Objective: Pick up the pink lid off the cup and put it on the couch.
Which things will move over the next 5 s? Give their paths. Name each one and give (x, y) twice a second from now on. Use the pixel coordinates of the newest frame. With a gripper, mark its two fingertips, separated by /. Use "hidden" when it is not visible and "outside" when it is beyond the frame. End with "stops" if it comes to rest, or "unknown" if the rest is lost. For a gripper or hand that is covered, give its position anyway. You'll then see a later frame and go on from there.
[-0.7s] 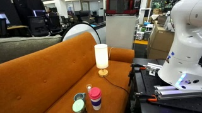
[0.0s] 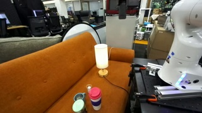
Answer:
gripper: (121, 18)/(129, 8) (109, 39)/(100, 40) (103, 49)/(90, 53) (103, 48)/(90, 53) (100, 62)/(85, 66) (99, 69)/(85, 73) (100, 69)/(85, 73) (102, 81)/(89, 84) (100, 90)/(88, 93) (100, 91)/(88, 93) (100, 92)/(89, 94)

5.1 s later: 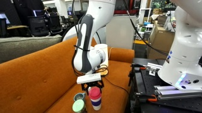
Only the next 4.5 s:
pink cup lid: (95, 93) (95, 93) (95, 93) (94, 93) (93, 92) (95, 87) (97, 81) (101, 84) (102, 89) (102, 92)
gripper: (101, 92)/(89, 94) (100, 92)/(88, 94) (100, 93)/(88, 95) (98, 94)/(88, 95) (98, 93)/(88, 94) (99, 87)/(88, 89) (100, 82)/(91, 80) (104, 85)/(97, 82) (104, 91)/(99, 87) (102, 91)/(96, 86)

